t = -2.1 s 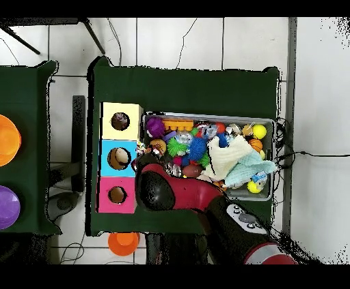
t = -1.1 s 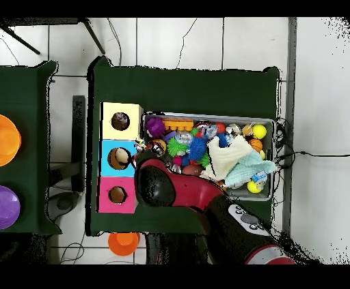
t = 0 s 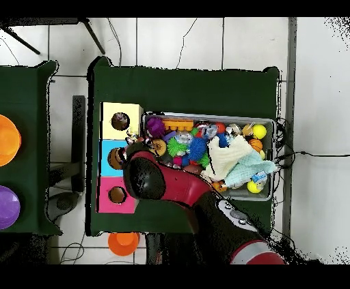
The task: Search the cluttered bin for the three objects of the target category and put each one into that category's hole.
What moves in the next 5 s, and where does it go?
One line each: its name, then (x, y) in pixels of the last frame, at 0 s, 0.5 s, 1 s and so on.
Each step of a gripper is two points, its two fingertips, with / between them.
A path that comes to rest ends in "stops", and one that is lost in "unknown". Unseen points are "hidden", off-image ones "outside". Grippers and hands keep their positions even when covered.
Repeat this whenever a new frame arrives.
small multicoloured wrapped item: (132, 136) (116, 133) (116, 133) (116, 132) (116, 129) (118, 121) (120, 116) (120, 117) (119, 118) (118, 119) (117, 120)
gripper: (131, 137)/(134, 135) (116, 134)/(119, 132) (117, 134)/(120, 132) (118, 133)/(120, 131) (118, 130)/(121, 128) (122, 121)/(125, 119) (123, 116)/(126, 114) (123, 117)/(126, 116) (121, 118)/(124, 117) (119, 120)/(122, 118) (118, 123)/(121, 121)

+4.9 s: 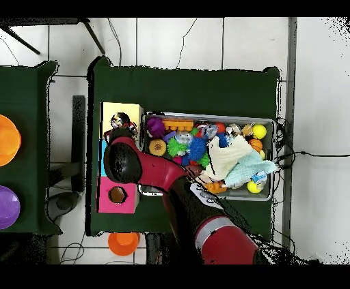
gripper: (118, 122)/(121, 121) (118, 122)/(122, 120) (116, 123)/(125, 119) (116, 123)/(125, 119) (117, 123)/(126, 119) (117, 123)/(126, 119) (118, 123)/(127, 119) (120, 123)/(127, 120) (122, 117)/(124, 116) stops

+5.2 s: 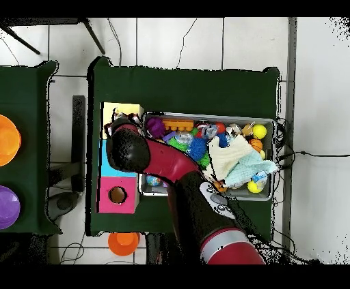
gripper: (119, 117)/(122, 116) (116, 118)/(118, 117) (111, 120)/(114, 119) (113, 122)/(116, 121) (115, 122)/(118, 121) (116, 125)/(126, 120) (117, 126)/(127, 120) (117, 125)/(127, 120) (119, 123)/(129, 117) stops

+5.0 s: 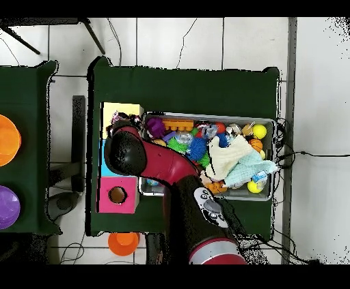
gripper: (119, 120)/(130, 115) (113, 119)/(124, 114) (110, 122)/(120, 116) (108, 124)/(119, 118) (114, 121)/(114, 121) (112, 121)/(112, 121) (117, 117)/(117, 117) (121, 118)/(121, 118) (122, 118)/(122, 118) (120, 121)/(120, 121) (116, 125)/(116, 125)

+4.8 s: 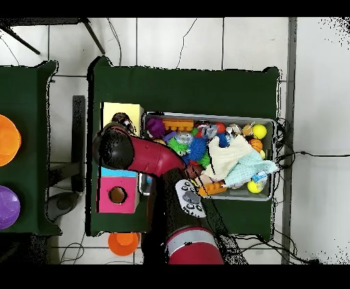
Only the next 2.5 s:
gripper: (116, 125)/(116, 125) (117, 125)/(117, 125) (119, 125)/(119, 125) (129, 124)/(129, 124) (131, 120)/(131, 120) (144, 107)/(144, 107)

